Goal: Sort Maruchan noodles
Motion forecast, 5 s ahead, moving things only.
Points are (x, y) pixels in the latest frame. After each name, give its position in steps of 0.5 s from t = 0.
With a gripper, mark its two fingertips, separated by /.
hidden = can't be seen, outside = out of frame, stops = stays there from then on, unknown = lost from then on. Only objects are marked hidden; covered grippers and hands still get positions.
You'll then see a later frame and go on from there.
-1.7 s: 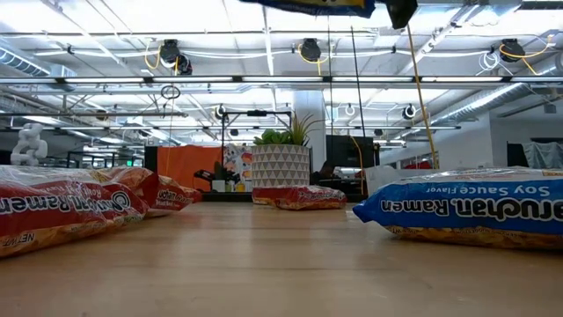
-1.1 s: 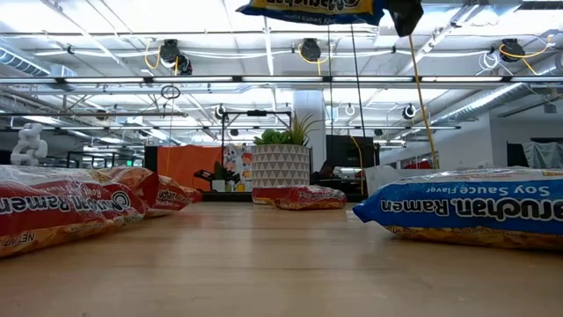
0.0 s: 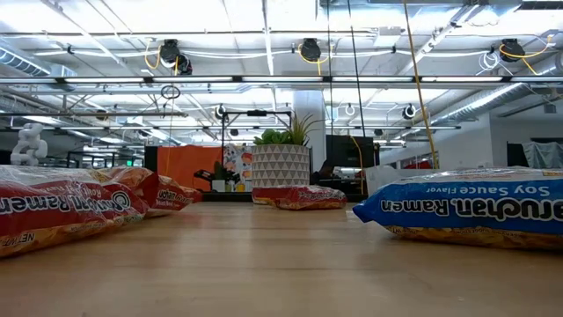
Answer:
robot's right gripper: outside outside outside outside outside outside outside outside outside (408, 35)/(412, 47) (392, 1)/(391, 24)

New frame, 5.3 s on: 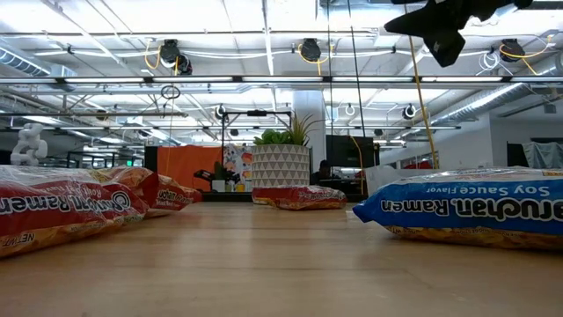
blue Maruchan ramen packet: (472, 208) (472, 208) (472, 208) (472, 208) (472, 208) (472, 208) (472, 208) (473, 208) (468, 203) (407, 150) (322, 130)
robot's left gripper: outside outside (298, 19)/outside (348, 86)/(348, 56) (356, 173)/(370, 169) (361, 194)/(371, 192) (378, 212)/(400, 216) (366, 223)/(380, 233) (370, 218)/(371, 219) (348, 86)/(349, 86) (304, 56)/(304, 56)
robot's right gripper: (390, 2)/(387, 26) (381, 15)/(380, 37) (382, 18)/(380, 38) (404, 28)/(398, 52) (404, 30)/(399, 53) (404, 30)/(398, 52) (403, 28)/(397, 51) (403, 28)/(397, 51) (403, 28)/(397, 51) (407, 30)/(401, 53) (397, 50)/(392, 71)

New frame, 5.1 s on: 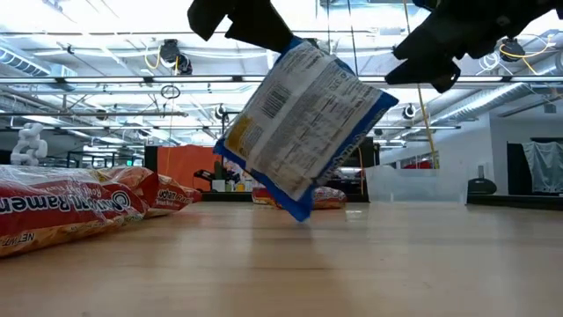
blue Maruchan ramen packet: (305, 126) (309, 129) (312, 128) (312, 127) (311, 128) (323, 133) (334, 138) hidden hidden hidden hidden
robot's left gripper: (302, 54)/(302, 54) (304, 59)/(304, 59) (304, 60)/(304, 60) (305, 54)/(305, 55) (307, 56)/(307, 56) (306, 57)/(306, 57) (300, 59)/(308, 63) (275, 43)/(281, 40) (256, 57)/(259, 55) (257, 52)/(261, 48) (258, 52)/(261, 48)
robot's right gripper: (394, 52)/(389, 76) (353, 37)/(352, 79) (307, 65)/(316, 87) (333, 107)/(337, 122) (327, 98)/(324, 112) (327, 100)/(324, 108) (345, 101)/(342, 111) (390, 77)/(388, 96) outside outside outside

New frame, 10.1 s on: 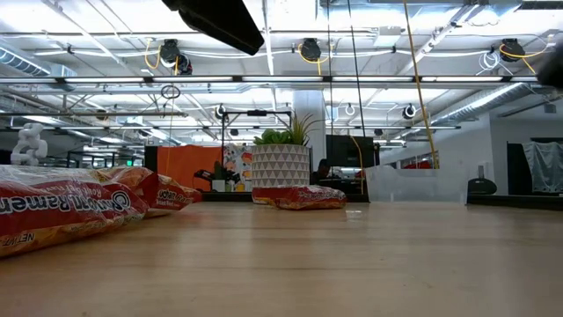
robot's left gripper: (259, 53)/(263, 47) (260, 55)/(265, 50) (260, 56)/(266, 51) (260, 56)/(266, 51) (259, 54)/(264, 49) (259, 54)/(264, 48) (259, 54)/(264, 48) (259, 54)/(264, 48) (250, 64)/(251, 63) (238, 89)/(239, 93) (228, 97)/(228, 102)
robot's right gripper: outside outside outside outside outside outside outside outside (380, 69)/(380, 69) (322, 113)/(323, 114) (303, 179)/(308, 175)

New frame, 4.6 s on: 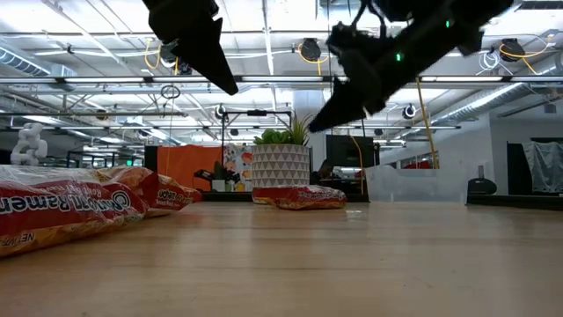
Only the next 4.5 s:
red Maruchan ramen packet: (300, 197) (300, 197) (299, 197) (298, 197) (299, 197) (308, 187) (313, 178) stops
robot's left gripper: (235, 90)/(237, 94) (226, 98)/(226, 103) (225, 99)/(225, 104) (230, 105)/(231, 112) (232, 110)/(235, 117) (252, 104)/(255, 111) (256, 149)/(253, 165) (273, 156)/(273, 172) (281, 165)/(281, 185) (285, 165)/(286, 187)
robot's right gripper: (316, 124)/(318, 125) (296, 183)/(302, 178) (295, 190)/(300, 178) (291, 195)/(292, 189) (298, 192)/(298, 192) (302, 162)/(302, 162) (305, 140)/(305, 140) (308, 142)/(308, 142) (308, 145)/(308, 145) (303, 143)/(303, 143)

